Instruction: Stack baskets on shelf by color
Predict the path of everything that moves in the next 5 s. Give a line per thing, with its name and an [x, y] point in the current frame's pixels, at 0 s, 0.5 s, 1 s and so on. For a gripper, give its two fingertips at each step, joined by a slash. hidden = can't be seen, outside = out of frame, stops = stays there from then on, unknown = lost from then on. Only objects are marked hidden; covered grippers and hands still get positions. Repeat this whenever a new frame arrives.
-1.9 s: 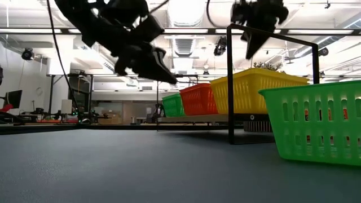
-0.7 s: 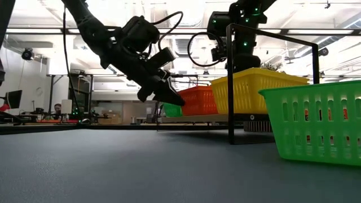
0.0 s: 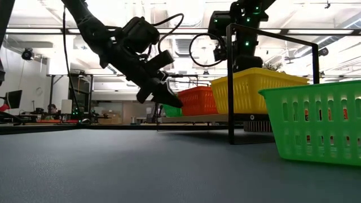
yellow plastic basket: [257, 92] [257, 92] [257, 92] [257, 92] [254, 92] [249, 93] stops
robot's left gripper: [179, 103]/[179, 103] [179, 77]/[179, 77] [196, 81]/[196, 81] [210, 91]/[210, 91] [211, 91]/[211, 91] [209, 94]/[209, 94] [205, 97]/[205, 97] [197, 85]/[197, 85] [180, 82]/[180, 82] [145, 48]/[145, 48] [12, 16]/[12, 16]
robot's right gripper: [236, 92]/[236, 92] [260, 73]/[260, 73] [288, 87]/[288, 87] [281, 88]/[281, 88] [272, 88]/[272, 88] [268, 87]/[268, 87] [267, 86]/[267, 86] [268, 82]/[268, 82] [253, 84]/[253, 84] [246, 54]/[246, 54] [238, 29]/[238, 29]

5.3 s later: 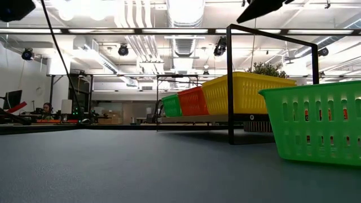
yellow plastic basket: hidden hidden hidden [36, 57] [150, 36] [207, 40] [226, 45] [239, 61] [244, 67] stops
robot's left gripper: outside outside outside [31, 19]/[31, 19] [169, 7]/[169, 7] [209, 24]/[209, 24] [218, 17]/[219, 16] [218, 18]/[221, 14] [207, 0]/outside outside outside
robot's right gripper: [237, 21]/[237, 21] [239, 22]/[238, 22] [245, 29]/[245, 29] [253, 25]/[253, 25] [261, 28]/[261, 28] [269, 29]/[269, 29] [269, 30]/[269, 30] [270, 30]/[270, 30] [263, 33]/[263, 33] [258, 10]/[251, 17] [255, 32]/[245, 43]

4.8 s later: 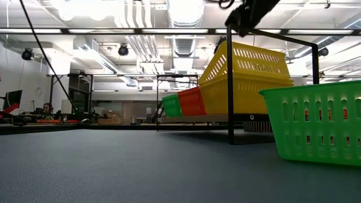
yellow plastic basket: [244, 67] [245, 67] [245, 67] [245, 63] [245, 59] [246, 59] [248, 63] [249, 72] [250, 87] [250, 90] [250, 90]
robot's left gripper: outside outside outside outside outside outside outside outside outside outside [177, 49]/[177, 49]
robot's right gripper: [254, 22]/[243, 34] [258, 39]/[250, 50] [256, 47]/[252, 51] [255, 41]/[255, 42] [252, 36]/[252, 37] [253, 42]/[252, 42] [253, 47]/[250, 49] [248, 36]/[243, 39] [250, 46]/[250, 46] [223, 57]/[223, 57] [253, 58]/[253, 58]

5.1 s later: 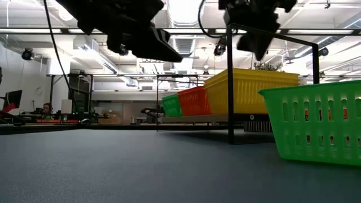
robot's left gripper: [179, 57]/[178, 57] [180, 57]/[180, 57] [181, 56]/[181, 56] [180, 57]/[180, 57] [179, 60]/[179, 60] [180, 58]/[180, 58] [181, 51]/[181, 51] [205, 38]/[205, 38] [226, 63]/[226, 63] [218, 20]/[218, 20] outside
robot's right gripper: [259, 59]/[259, 59] [265, 82]/[265, 82] [253, 84]/[253, 84] [251, 78]/[251, 78] [250, 87]/[250, 87] [246, 80]/[246, 80] [252, 74]/[252, 74] [244, 43]/[244, 43] [259, 16]/[259, 16] outside outside

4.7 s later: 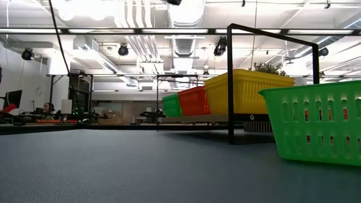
green plastic basket: [323, 122] [323, 122] [323, 122] [324, 116] [317, 86] [265, 68] [213, 49] [191, 54] [189, 73] [187, 86] [185, 94]
robot's right gripper: outside outside outside outside outside outside [207, 17]/[207, 17] [206, 58]/[206, 58] [203, 78]/[203, 78] [203, 79]/[203, 79] [204, 86]/[202, 85]

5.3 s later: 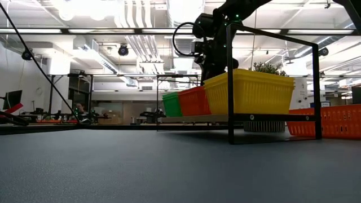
red-orange plastic basket: [331, 122] [331, 122] [331, 122] [331, 122] [331, 122] [330, 122] [329, 123] [329, 123] [329, 123] [329, 119] [328, 114]
robot's right gripper: [204, 86]/[202, 86] [201, 61]/[201, 62] [241, 28]/[241, 28] [302, 29]/[302, 29] [336, 47]/[340, 51] [360, 88]/outside [360, 91]/[360, 91] [360, 102]/outside [354, 107]/[355, 105] [356, 113]/[356, 113] [353, 89]/[353, 89]

